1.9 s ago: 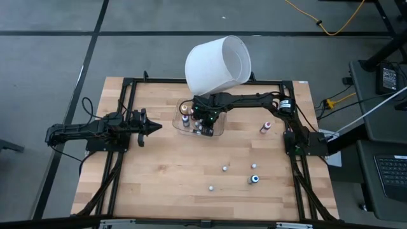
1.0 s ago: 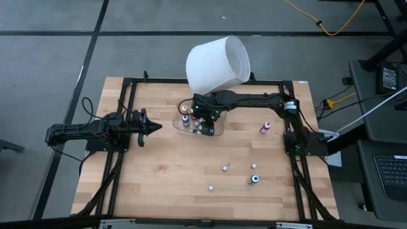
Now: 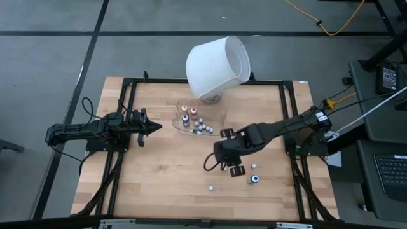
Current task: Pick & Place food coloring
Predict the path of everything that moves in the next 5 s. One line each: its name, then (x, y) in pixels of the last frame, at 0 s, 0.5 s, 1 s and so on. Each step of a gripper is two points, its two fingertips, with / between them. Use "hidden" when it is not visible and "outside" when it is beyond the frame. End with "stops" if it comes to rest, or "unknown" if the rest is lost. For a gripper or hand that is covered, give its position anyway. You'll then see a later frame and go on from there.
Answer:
robot's right gripper: (225, 162)/(223, 154) (229, 172)/(228, 162) (225, 174)/(224, 164) (224, 170)/(223, 164) (224, 170)/(224, 166) (225, 170)/(224, 166) (224, 167)/(223, 164) (212, 142)/(212, 139) (216, 119)/(216, 117) (215, 124)/(215, 122) (215, 124)/(216, 122)

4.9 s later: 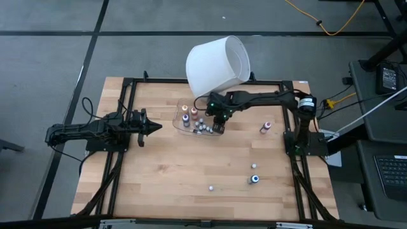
robot's right gripper: (215, 123)/(216, 121) (215, 124)/(216, 122) (215, 125)/(216, 121) (214, 121)/(216, 116) (220, 143)/(219, 136) (225, 175)/(224, 169) (219, 193)/(217, 188) (214, 190)/(212, 180) (214, 193)/(212, 183) (212, 194)/(211, 185) (211, 193)/(211, 186)

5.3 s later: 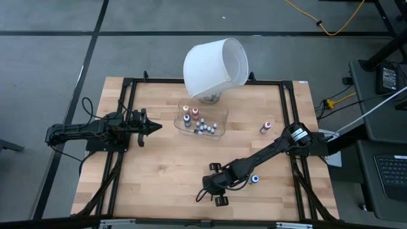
robot's right gripper: (211, 191)/(211, 188) (210, 174)/(209, 171) (200, 131)/(201, 128) (211, 124)/(211, 122) (206, 119)/(207, 116) (206, 122)/(207, 120) (205, 120)/(206, 118) (205, 120)/(206, 118) (204, 122)/(206, 117) (209, 115)/(211, 110) (238, 116)/(241, 111)

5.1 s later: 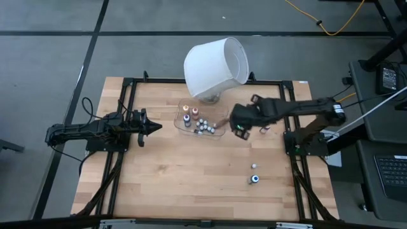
robot's right gripper: (242, 120)/(244, 115) (252, 156)/(254, 151) (250, 164)/(256, 158) (251, 167)/(259, 162) (252, 168)/(259, 163) (254, 166)/(256, 165) (244, 162)/(246, 160) (226, 129)/(227, 127) (213, 122)/(213, 119) (210, 122)/(211, 120) (209, 123)/(209, 121)

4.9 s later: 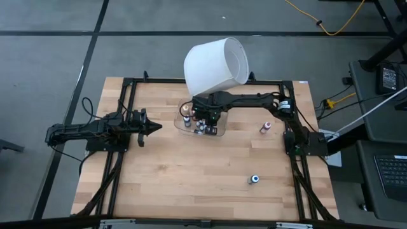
robot's right gripper: (210, 123)/(210, 121) (209, 124)/(209, 122) (209, 125)/(209, 120) (217, 118)/(218, 114) (248, 116)/(250, 111) (266, 128)/(272, 124) (262, 128)/(272, 123) (262, 127)/(268, 124) (263, 127)/(266, 125) (263, 132)/(270, 128) (265, 134)/(272, 130)

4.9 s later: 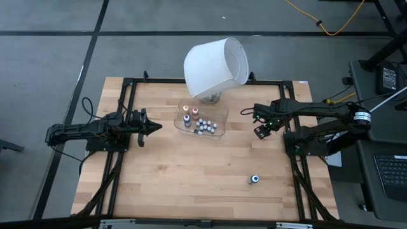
robot's right gripper: (265, 134)/(272, 129) (266, 134)/(270, 131) (247, 119)/(250, 115) (221, 117)/(223, 111) (218, 118)/(219, 112) (218, 117)/(218, 111) (217, 117)/(218, 109) (220, 114)/(222, 105) (237, 128)/(241, 119) (250, 165)/(254, 157) (252, 178)/(261, 168)

